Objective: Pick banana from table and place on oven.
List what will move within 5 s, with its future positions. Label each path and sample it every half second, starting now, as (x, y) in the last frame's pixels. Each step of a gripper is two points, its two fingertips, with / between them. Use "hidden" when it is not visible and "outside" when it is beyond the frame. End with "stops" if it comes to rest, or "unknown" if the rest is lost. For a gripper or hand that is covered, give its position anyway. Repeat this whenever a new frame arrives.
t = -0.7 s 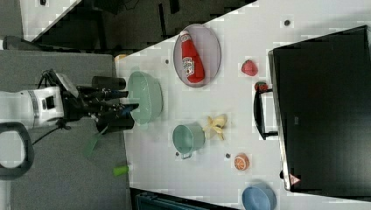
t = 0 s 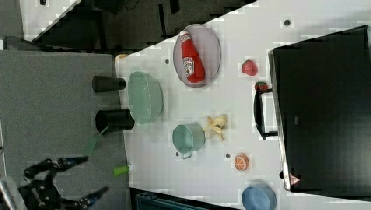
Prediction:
yellow plush peeled banana: (216, 125) (216, 125) (216, 125) (216, 125) (215, 126) (210, 125) (197, 118) (176, 116) (148, 119) (180, 122) (238, 124)
black two-finger gripper: (89, 158)/(108, 188) (126, 143)/(143, 169) (163, 128)/(178, 149) (196, 116)/(210, 132) (205, 122)/(216, 134) (206, 123)/(215, 132) (194, 116)/(201, 123) (172, 115)/(181, 121) (145, 119)/(155, 125) (177, 121)/(188, 129) (237, 123)/(247, 133)

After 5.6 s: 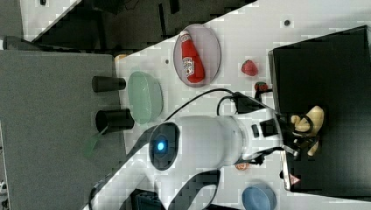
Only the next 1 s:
black two-finger gripper: (308, 126)/(318, 137) (254, 119)/(273, 135) (201, 112)/(228, 133)

